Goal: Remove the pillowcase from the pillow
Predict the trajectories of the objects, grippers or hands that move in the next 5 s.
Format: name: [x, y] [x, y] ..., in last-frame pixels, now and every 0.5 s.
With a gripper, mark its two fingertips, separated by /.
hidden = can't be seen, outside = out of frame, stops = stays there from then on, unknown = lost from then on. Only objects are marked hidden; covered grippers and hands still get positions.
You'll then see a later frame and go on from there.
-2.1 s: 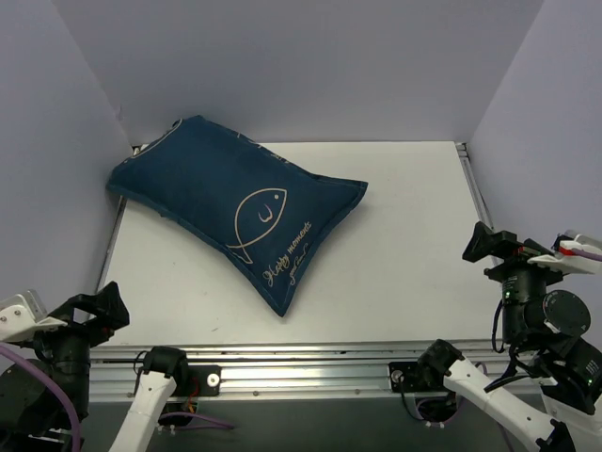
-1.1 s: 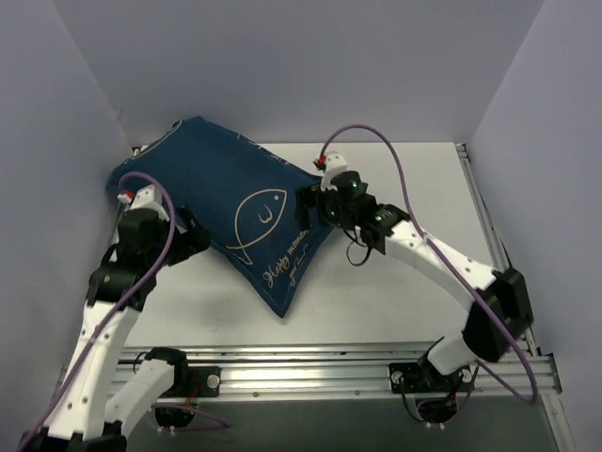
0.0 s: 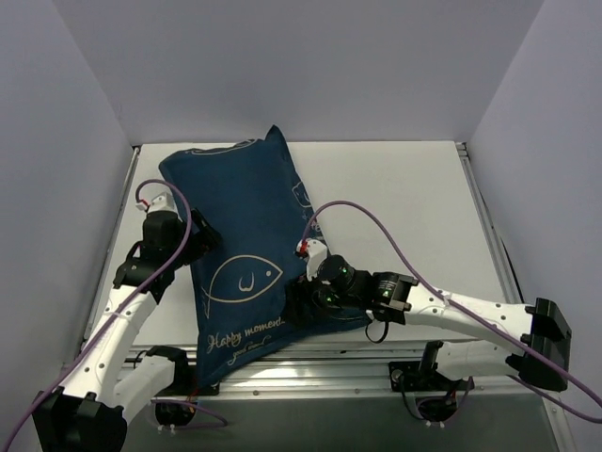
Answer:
navy fish-print pillowcase: [259, 252] [259, 252] [266, 250] [289, 245] [311, 246] [313, 256] [314, 256] [321, 255] [327, 257] [320, 261] [320, 261]
robot's left gripper: [192, 250]/[219, 234] [193, 251]/[221, 237] [201, 259]/[228, 244] [241, 241]/[269, 231] [262, 244]/[290, 235] [214, 257]/[242, 246] [231, 228]/[262, 219] [260, 242]/[279, 238] [280, 286]/[305, 286] [229, 261]/[255, 250] [230, 278]/[251, 268]
robot's right gripper: [283, 316]/[302, 302] [312, 205]/[339, 204] [275, 228]/[292, 225] [307, 214]/[307, 214] [299, 216]/[299, 216] [271, 248]/[293, 232] [327, 264]/[357, 254] [349, 247]/[380, 249] [348, 206]/[378, 209] [301, 234]/[332, 223] [279, 252]/[309, 239]

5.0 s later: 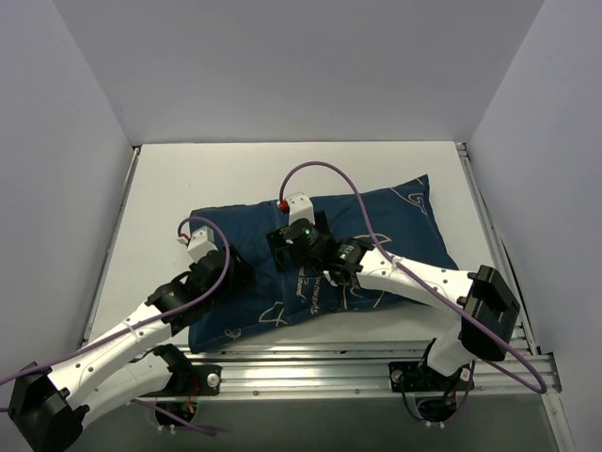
navy fish-print pillowcase: [320, 261] [328, 257] [335, 257] [333, 257] [331, 255] [332, 253] [343, 248] [353, 244] stops
white pillow: hidden [328, 255] [333, 255] [332, 255] [330, 253] [329, 251] [341, 246] [351, 243] stops
robot's left gripper: [230, 278]/[251, 267] [238, 274]/[253, 263] [233, 266]/[257, 255] [270, 234]/[300, 227] [271, 241]/[285, 238] [236, 262]/[241, 259] [259, 259]/[263, 257] [275, 249]/[279, 248] [271, 258]/[274, 256] [268, 267]/[271, 266] [260, 260]/[281, 254]
robot's right gripper: [278, 253]/[308, 240] [334, 237]/[357, 236] [335, 243]/[337, 243] [328, 243]/[329, 243] [328, 242]/[328, 242] [330, 240]/[330, 240] [310, 242]/[327, 236] [288, 257]/[306, 248] [280, 263]/[308, 252] [284, 253]/[311, 244] [305, 239]/[332, 233]

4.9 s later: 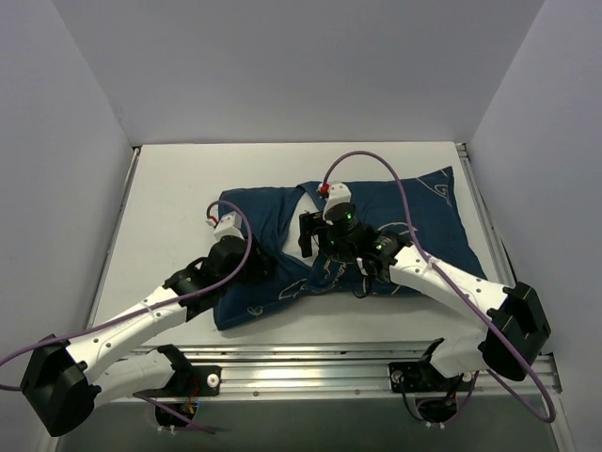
navy fish-print pillowcase: [351, 242] [351, 241] [350, 239] [343, 242] [342, 244] [342, 244] [342, 244] [338, 237] [346, 231] [354, 226] [359, 222]
white pillow: [349, 241] [349, 240] [348, 238] [342, 241] [341, 243] [341, 243] [341, 243] [338, 236] [346, 230] [354, 226] [359, 222]
robot's left gripper: [261, 264]/[275, 259] [265, 245]/[292, 239] [270, 246]/[270, 246] [265, 265]/[265, 265] [265, 267]/[265, 267] [268, 267]/[268, 267] [267, 269]/[267, 269] [267, 267]/[267, 267] [279, 267]/[279, 267] [295, 274]/[295, 274] [295, 266]/[295, 266]
robot's right gripper: [301, 242]/[328, 234] [303, 241]/[329, 235] [304, 240]/[329, 236] [294, 248]/[321, 241] [282, 263]/[311, 251] [277, 265]/[307, 252] [275, 270]/[303, 257] [287, 253]/[287, 253] [319, 229]/[319, 229] [329, 235]/[329, 235] [306, 243]/[322, 235]

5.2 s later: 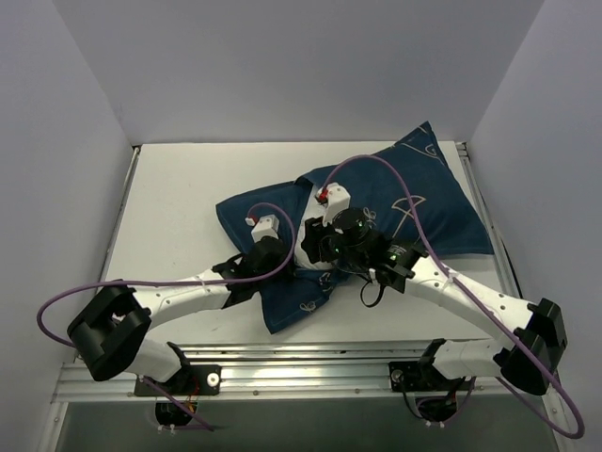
navy fish-print pillowcase: [361, 220] [361, 221] [359, 219] [353, 214] [351, 211] [349, 209] [347, 214] [348, 227] stops
white pillow: [361, 220] [361, 221] [359, 219] [355, 214] [354, 211] [354, 207] [355, 211] [356, 224] stops
robot's left gripper: [294, 265]/[294, 265] [292, 267]/[292, 267] [291, 268]/[291, 268] [289, 265]/[289, 265] [297, 267]/[297, 267] [302, 263]/[302, 263] [301, 261]/[301, 261] [276, 271]/[276, 271] [283, 274]/[283, 274] stops
robot's right gripper: [303, 245]/[316, 239] [298, 262]/[323, 254] [295, 262]/[322, 255] [297, 254]/[298, 254] [305, 242]/[306, 242] [318, 222]/[318, 222] [328, 203]/[328, 203] [340, 185]/[340, 185] [293, 288]/[315, 271] [287, 286]/[313, 261] [283, 287]/[309, 262]

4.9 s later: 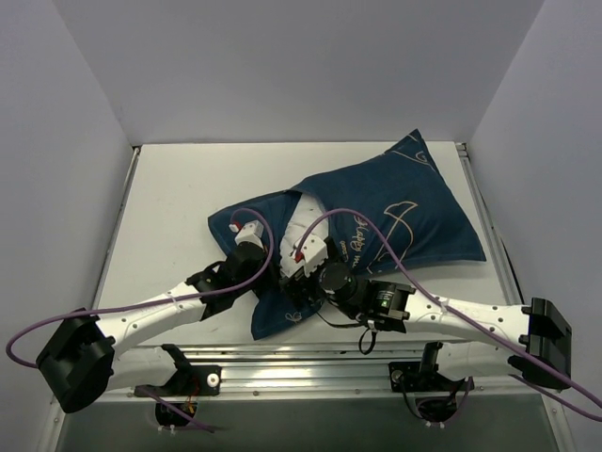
navy fish-print pillowcase: [352, 229] [352, 229] [353, 228] [352, 230] [351, 233] [350, 240] [350, 248] [356, 250] [362, 254] stops
white pillow: [360, 226] [360, 226] [361, 225] [361, 226] [360, 228] [358, 236] [356, 247] [362, 249] [370, 252] [370, 251] [372, 247]
robot's left gripper: [286, 273]/[286, 273] [285, 272]/[285, 272] [287, 269]/[287, 269] [286, 268]/[286, 268] [287, 261]/[287, 261] [278, 275]/[281, 274] [230, 253]/[257, 246] [231, 242]/[256, 239] [266, 234]/[287, 237] [278, 231]/[289, 233] [269, 228]/[269, 228]
robot's right gripper: [285, 285]/[311, 260] [284, 283]/[310, 260] [299, 261]/[307, 256] [301, 253]/[301, 252] [337, 223]/[338, 223] [327, 261]/[332, 258] [302, 252]/[320, 238] [280, 258]/[297, 248] [295, 257]/[311, 251] [295, 257]/[311, 250] [308, 246]/[323, 245]

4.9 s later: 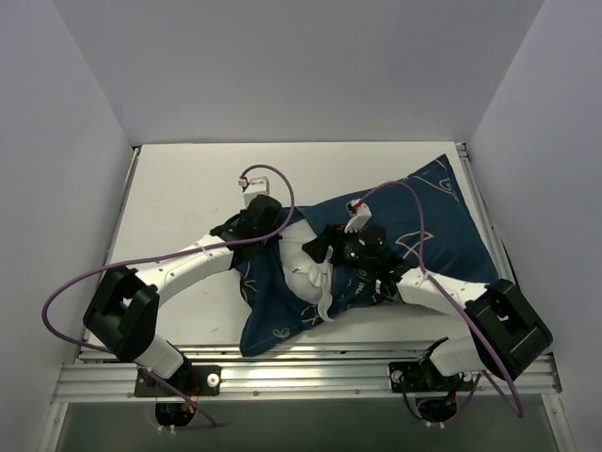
navy fish-print pillowcase: [365, 250] [367, 252] [368, 252] [367, 252] [365, 252] [365, 249] [368, 248] [353, 254] [359, 253] [360, 253] [363, 249]
robot's left gripper: [270, 227]/[270, 227] [280, 251]/[280, 251] [283, 261]/[283, 261] [282, 262]/[282, 262] [281, 263]/[281, 263] [277, 260]/[277, 260] [284, 257]/[284, 257] [265, 274]/[265, 274] [271, 272]/[271, 272] [273, 273]/[273, 273] [275, 268]/[275, 268]
robot's right gripper: [306, 248]/[320, 246] [319, 249]/[337, 247] [289, 256]/[309, 244] [296, 267]/[322, 258] [290, 266]/[312, 259] [314, 250]/[315, 250] [368, 225]/[368, 225] [377, 226]/[380, 226] [278, 263]/[303, 241] [280, 279]/[305, 257] [304, 258]/[305, 258]

